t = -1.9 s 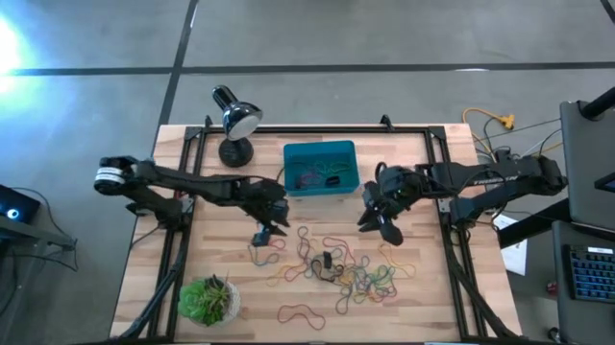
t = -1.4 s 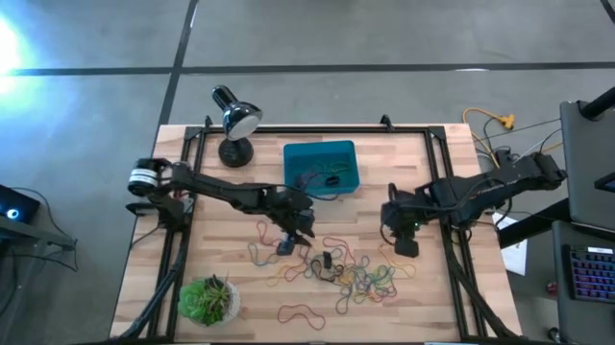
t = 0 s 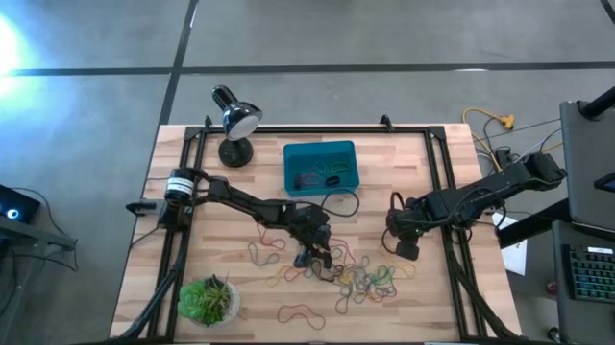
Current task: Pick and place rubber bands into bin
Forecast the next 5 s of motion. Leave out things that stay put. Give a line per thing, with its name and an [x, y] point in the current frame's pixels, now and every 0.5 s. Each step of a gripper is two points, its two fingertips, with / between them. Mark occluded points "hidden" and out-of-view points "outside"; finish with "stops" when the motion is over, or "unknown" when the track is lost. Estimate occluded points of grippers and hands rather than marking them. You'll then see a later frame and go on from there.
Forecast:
small black clip: [328, 260] [328, 260] [332, 258] [332, 225] [312, 179] [308, 170] stops
robot's left gripper: [330, 252]/[327, 259] [329, 254]/[327, 257] [330, 253]/[330, 253] [332, 202]/[332, 202] [307, 167]/[307, 167] [303, 162]/[304, 165] [305, 168]/[307, 175] [299, 179]/[300, 187] [296, 184]/[298, 191] stops
robot's right gripper: [401, 238]/[401, 235] [400, 238]/[400, 236] [399, 239]/[400, 236] [394, 237]/[394, 234] [389, 238]/[390, 235] [383, 236]/[383, 233] [383, 238]/[383, 236] [389, 267]/[389, 265] [380, 266]/[379, 263] [375, 270]/[374, 266] [376, 275]/[374, 269]

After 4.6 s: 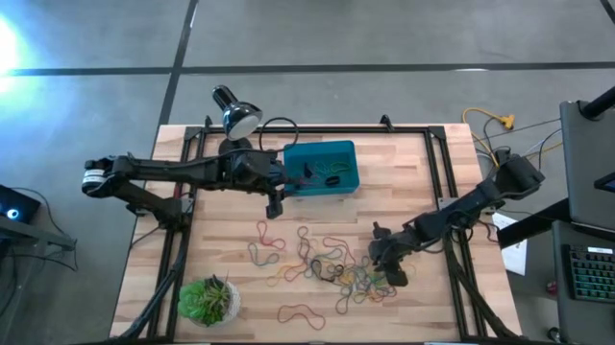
green rubber band: [380, 276] [379, 276] [379, 276] [378, 273] [375, 246] [358, 188] [340, 166] stops
robot's left gripper: [297, 184]/[298, 191] [297, 184]/[298, 191] [298, 183]/[299, 191] [298, 183]/[299, 190] [301, 181]/[302, 189] [303, 180]/[304, 187] [303, 180]/[304, 188] [303, 180]/[304, 188] [299, 184]/[300, 192] [275, 210]/[274, 217] [260, 217]/[260, 223]
robot's right gripper: [374, 271]/[373, 266] [377, 276]/[375, 271] [377, 273]/[377, 273] [376, 266]/[376, 266] [370, 234]/[370, 234] [361, 178]/[361, 178] [344, 160]/[344, 160] [341, 153]/[341, 153] [338, 153]/[340, 149] [346, 187]/[346, 182] [362, 209]/[362, 205]

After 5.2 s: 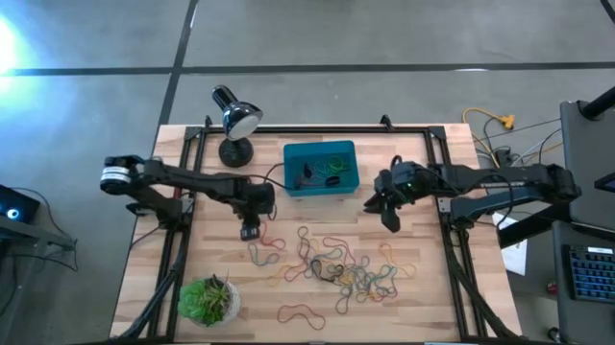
red rubber band: [269, 237] [269, 237] [269, 237] [269, 237] [270, 238] [272, 241] [273, 244] [274, 245] [276, 246] [277, 248] [285, 229]
robot's left gripper: [258, 219]/[258, 226] [265, 222]/[265, 228] [266, 234]/[266, 240] [258, 216]/[259, 223] [256, 220]/[258, 226] [260, 232]/[261, 238] [271, 243]/[271, 249] [276, 243]/[275, 249] [274, 244]/[273, 249] [273, 239]/[273, 239] [290, 217]/[290, 217]

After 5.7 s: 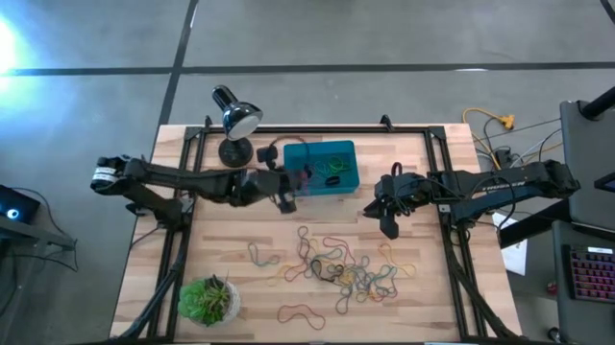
red rubber band: [303, 184] [305, 175] stops
robot's left gripper: [301, 169]/[301, 169] [300, 149]/[300, 149] [303, 157]/[305, 161] [302, 166]/[304, 172] stops
robot's right gripper: [363, 215]/[364, 212] [361, 213]/[361, 211] [361, 212]/[361, 209] [387, 245]/[386, 242] [383, 246]/[383, 240] [386, 250]/[386, 242] [388, 248]/[389, 242] [388, 250]/[389, 247] [392, 262]/[392, 259] [406, 269]/[406, 267] [411, 278]/[410, 271]

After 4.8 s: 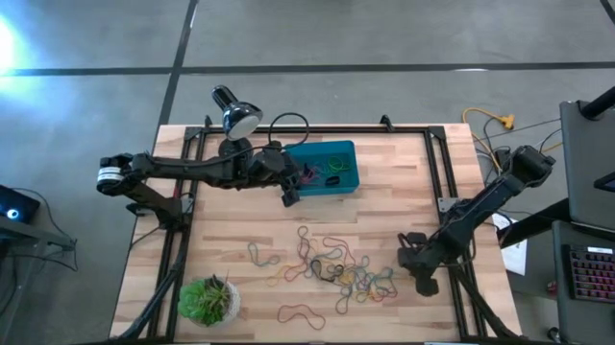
yellow rubber band: [405, 270] [404, 270] [403, 270] [401, 268] [398, 266] [391, 252] [376, 212] [358, 170] [340, 155] [333, 167] [330, 179]
robot's left gripper: [303, 168]/[305, 174] [303, 169]/[306, 175] [303, 169]/[306, 175] [303, 169]/[306, 175] [304, 169]/[306, 175] [305, 168]/[307, 174] [306, 167]/[308, 173] [306, 167]/[308, 173] [306, 167]/[308, 173] [306, 167]/[308, 173] [304, 188]/[304, 194]
robot's right gripper: [410, 275]/[409, 271] [409, 283]/[407, 274] [407, 278]/[407, 272] [406, 272]/[406, 271] [400, 256]/[400, 256] [385, 237]/[385, 237] [371, 196]/[371, 196] [358, 164]/[358, 164] [346, 152]/[346, 152] [334, 165]/[334, 164] [336, 186]/[337, 179]

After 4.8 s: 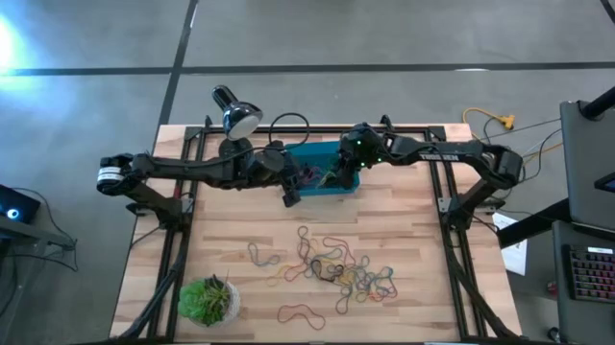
gray rubber band: [306, 242] [306, 242] [306, 242] [306, 242] [306, 242] [306, 242] [308, 223] [309, 196] [310, 171] stops
robot's left gripper: [305, 169]/[307, 175] [297, 211]/[296, 217] [304, 227]/[301, 233] [307, 236]/[303, 241] [305, 236]/[301, 240] [303, 236]/[303, 236] [310, 211]/[310, 211] [315, 164]/[315, 164] [306, 147]/[306, 147] [306, 148]/[307, 154] [306, 145]/[308, 157]
robot's right gripper: [331, 171]/[333, 166] [349, 204]/[348, 198] [363, 222]/[362, 217] [377, 233]/[377, 229] [379, 231]/[379, 227] [378, 233]/[378, 230] [377, 231]/[377, 228] [375, 226]/[375, 223] [362, 232]/[362, 227] [349, 267]/[347, 258] [340, 271]/[338, 264]

